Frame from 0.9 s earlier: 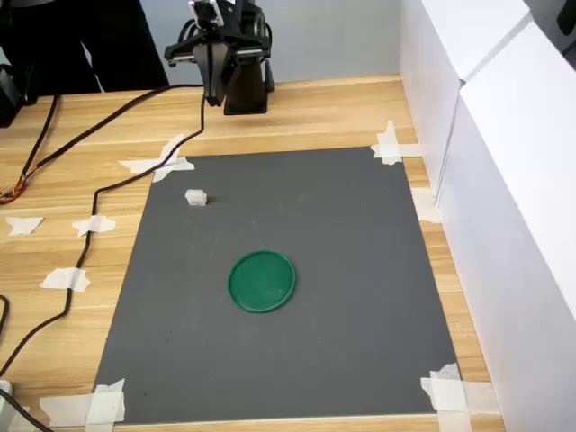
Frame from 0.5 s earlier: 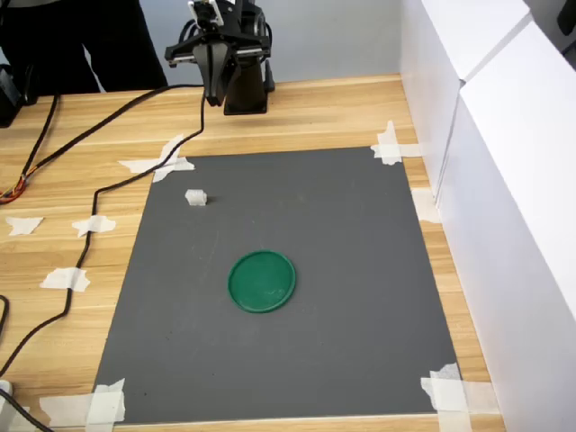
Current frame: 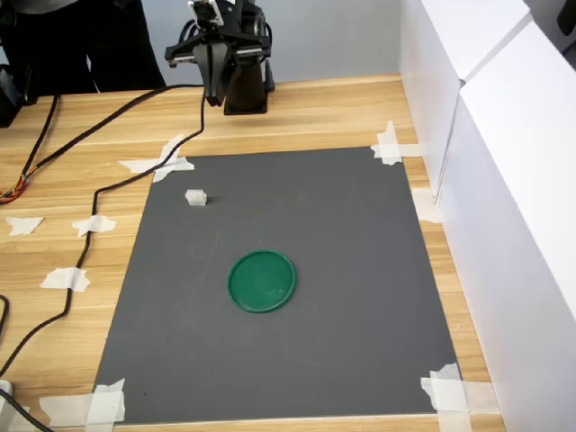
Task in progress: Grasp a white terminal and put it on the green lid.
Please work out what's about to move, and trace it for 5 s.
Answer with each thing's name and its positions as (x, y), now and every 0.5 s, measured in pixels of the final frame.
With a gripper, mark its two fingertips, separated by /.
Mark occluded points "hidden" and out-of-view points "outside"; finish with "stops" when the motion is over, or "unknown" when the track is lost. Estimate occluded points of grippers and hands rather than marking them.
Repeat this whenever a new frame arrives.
gripper: (217, 104)/(217, 104) (217, 104)/(217, 104) (223, 132)/(223, 132) (221, 102)/(221, 102) (210, 97)/(210, 97) (222, 116)/(203, 119) (211, 134)/(162, 137) (213, 161)/(167, 167) (213, 184)/(169, 190) (217, 190)/(174, 197) (208, 194)/(187, 198)

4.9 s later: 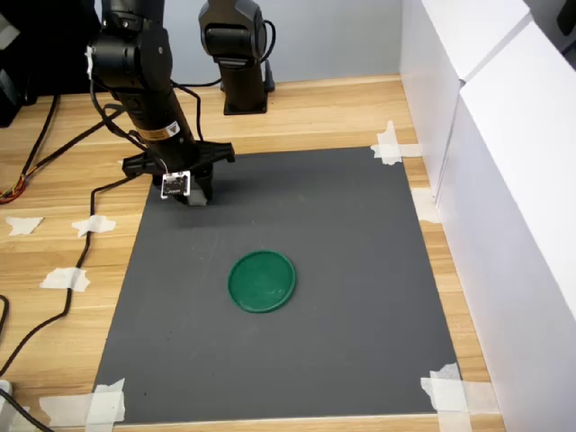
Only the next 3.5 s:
white terminal: (196, 197) (178, 204) (230, 251) hidden hidden hidden hidden (263, 274)
gripper: (210, 194)/(185, 198) (194, 201)/(169, 205) (251, 240)/(225, 250) (265, 264)/(241, 275) (274, 264)/(247, 277) (282, 249)/(228, 273) (250, 155)/(245, 156) (190, 108)/(190, 108)

